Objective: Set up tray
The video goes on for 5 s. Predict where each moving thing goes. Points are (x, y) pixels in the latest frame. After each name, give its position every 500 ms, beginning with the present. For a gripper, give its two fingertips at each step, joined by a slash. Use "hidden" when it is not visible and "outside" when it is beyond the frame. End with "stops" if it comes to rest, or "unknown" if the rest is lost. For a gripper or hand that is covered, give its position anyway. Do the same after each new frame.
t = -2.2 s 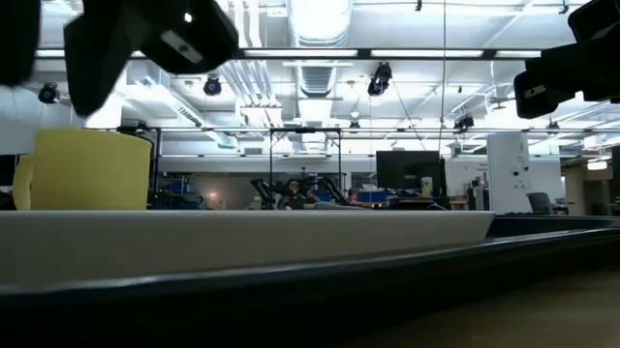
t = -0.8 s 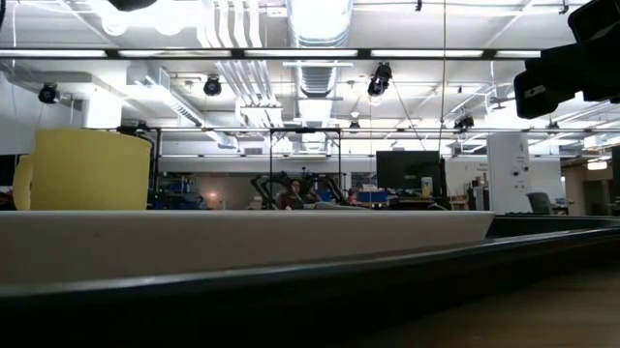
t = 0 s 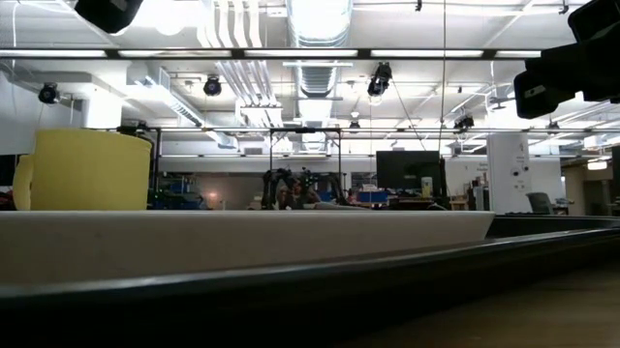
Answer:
robot's left gripper: outside outside outside outside outside outside outside outside outside outside (59, 1)/outside
robot's right gripper: (538, 60)/(527, 66) (538, 60)/(527, 66) (538, 60)/(527, 66) (538, 60)/(527, 66) (538, 60)/(527, 66) (538, 60)/(527, 66) (537, 46)/(526, 53) (531, 42)/(521, 51) (528, 30)/(514, 43) (554, 14)/(528, 46) (586, 38)/(557, 68)

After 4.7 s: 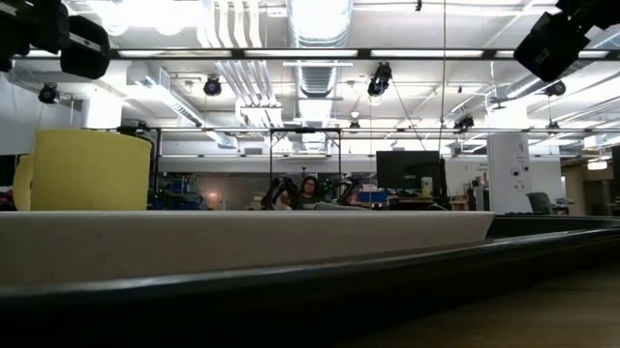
robot's left gripper: outside (43, 0)/outside outside outside outside outside outside outside outside outside outside
robot's right gripper: (571, 4)/(541, 39) (600, 43)/(571, 75) (606, 43)/(577, 75) outside outside outside outside outside outside (536, 96)/(536, 96) (389, 141)/(389, 141)

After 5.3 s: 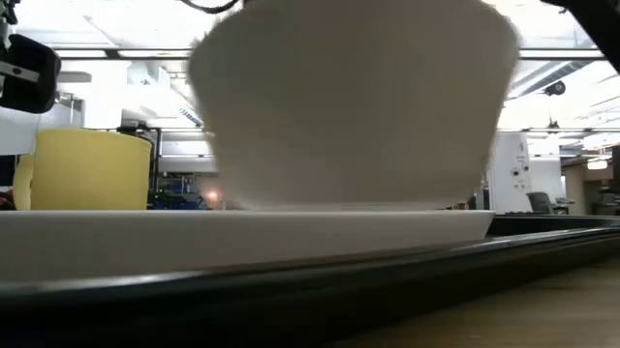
white bowl: (353, 95) (252, 118) (252, 159) (245, 159) stops
robot's right gripper: (338, 153)/(338, 153) (277, 158)/(277, 158) (278, 171)/(278, 171) (271, 169)/(272, 170) (270, 170)/(270, 171) (270, 169)/(270, 170) (275, 165)/(275, 173) (283, 150)/(284, 166) (299, 115)/(295, 130) (299, 150)/(297, 148) (313, 162)/(311, 158)

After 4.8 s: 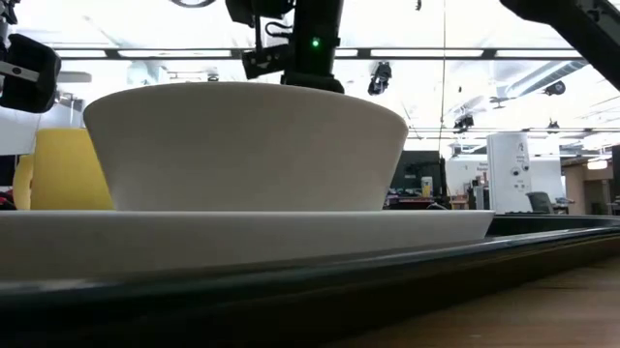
robot's right gripper: (302, 150)/(300, 147) (327, 187)/(325, 182) (332, 168)/(331, 164) (335, 176)/(335, 172) (324, 175)/(327, 165) (322, 177)/(327, 165) (326, 190)/(330, 177) stops

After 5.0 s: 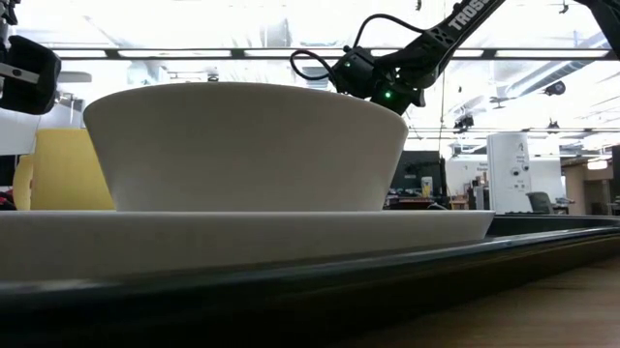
robot's right gripper: (329, 192)/(333, 180) (330, 192)/(334, 180) (327, 228)/(331, 213) (323, 225)/(327, 211) (324, 226)/(328, 213) (321, 224)/(325, 211) (323, 221)/(327, 213) (327, 217)/(327, 216) (329, 209)/(329, 209) (320, 192)/(320, 192) (306, 182)/(306, 182)

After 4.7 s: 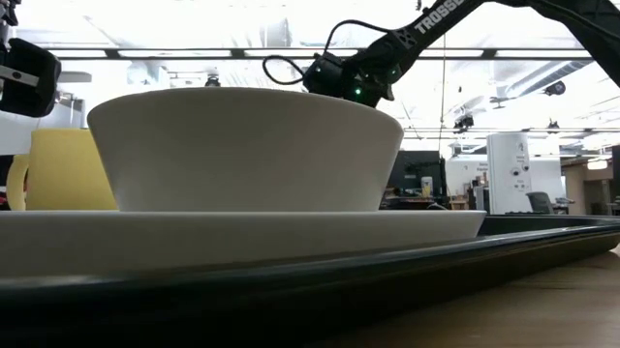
white bowl: (246, 159) (246, 159) (246, 159) (246, 159) (246, 159) (246, 159) (246, 159) (246, 159) (248, 160) (260, 162) (272, 165)
gray cloth napkin: hidden hidden hidden hidden hidden hidden (407, 170) (435, 176) (459, 183) (468, 201) (478, 219)
white plate: (222, 242) (222, 242) (222, 242) (222, 242) (222, 242) (222, 242) (222, 242) (222, 242) (224, 241) (237, 240) (249, 239)
robot's right gripper: (314, 186)/(314, 186) (299, 178)/(299, 178) (284, 150)/(284, 150) (288, 113)/(288, 113) (310, 122)/(310, 122) (361, 130)/(361, 130) (417, 135)/(417, 135) (458, 146)/(458, 147) (481, 131)/(470, 156) (508, 200)/(497, 219) (442, 196)/(424, 204)

